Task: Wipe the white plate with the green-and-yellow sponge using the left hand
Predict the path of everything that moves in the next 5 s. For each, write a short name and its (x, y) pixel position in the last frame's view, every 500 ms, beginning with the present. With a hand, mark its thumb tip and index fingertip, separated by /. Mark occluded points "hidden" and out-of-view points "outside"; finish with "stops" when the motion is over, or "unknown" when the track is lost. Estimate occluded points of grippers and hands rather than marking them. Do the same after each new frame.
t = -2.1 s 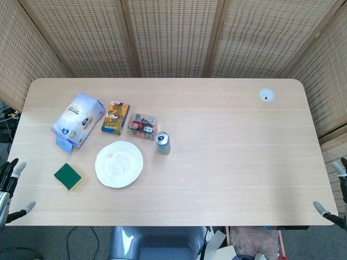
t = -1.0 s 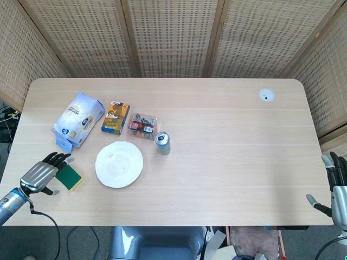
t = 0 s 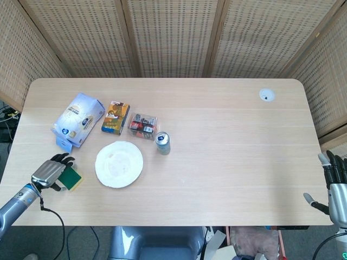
green-and-yellow sponge: (69, 177) (75, 176) (94, 162) (107, 156) (112, 155) (117, 158) (114, 157) (122, 161) (127, 163) (130, 166) (130, 166)
white plate: (119, 164) (119, 164) (119, 164) (119, 164) (119, 164) (121, 164) (121, 164) (127, 168) (133, 172) stops
left hand: (66, 188)/(75, 164) (73, 186)/(81, 164) (93, 173)/(98, 152) (105, 166)/(109, 145) (111, 165)/(113, 145) (117, 168)/(119, 147) (113, 166)/(115, 146) (121, 171)/(124, 150) (126, 173)/(130, 152) (129, 175)/(133, 154) (129, 175)/(133, 154)

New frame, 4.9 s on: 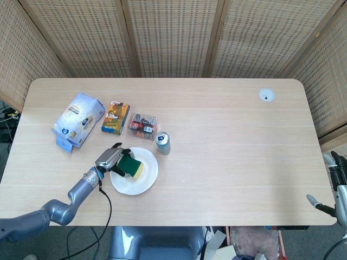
green-and-yellow sponge: (130, 166) (129, 165) (131, 167) (132, 165) (131, 163) (130, 165) (133, 165) (135, 168) (119, 158) (95, 164) (102, 158)
left hand: (130, 175)/(133, 154) (128, 174)/(132, 153) (131, 176)/(135, 155) (131, 174)/(136, 153) (130, 173)/(135, 152) (130, 175)/(135, 154) (132, 175)/(137, 154) (134, 177)/(139, 156) (119, 168)/(123, 147) (94, 173)/(98, 153) (100, 174)/(106, 140)

